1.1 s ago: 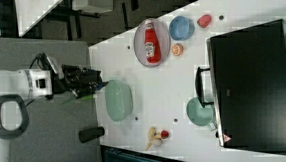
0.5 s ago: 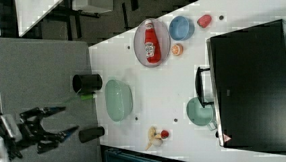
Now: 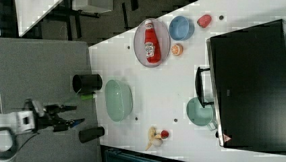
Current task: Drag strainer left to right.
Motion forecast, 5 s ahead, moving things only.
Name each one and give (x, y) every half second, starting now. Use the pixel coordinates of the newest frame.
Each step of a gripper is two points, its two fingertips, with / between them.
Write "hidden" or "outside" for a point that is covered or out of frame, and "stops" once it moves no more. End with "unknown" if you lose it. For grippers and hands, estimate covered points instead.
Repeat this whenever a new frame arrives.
green oval strainer: (118, 100) (118, 100) (118, 100) (120, 101) (123, 102) (126, 102) (132, 102) (142, 99) (151, 97) (161, 96) (167, 97)
black two-finger robot gripper: (76, 107)/(85, 119) (95, 109)/(100, 124) (112, 102)/(113, 117) (122, 96)/(123, 111) (126, 94)/(127, 111) (130, 93)/(131, 111) (136, 91)/(137, 109) (147, 87)/(148, 107) (157, 84)/(159, 104) (169, 84)/(170, 106) (176, 84)/(176, 106)

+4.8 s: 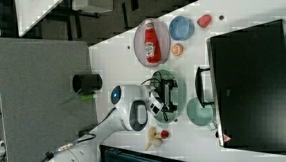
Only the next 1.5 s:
black two-finger robot gripper: (177, 84)/(177, 107) (173, 85)/(175, 105) (149, 87)/(155, 106) (99, 90)/(112, 111)

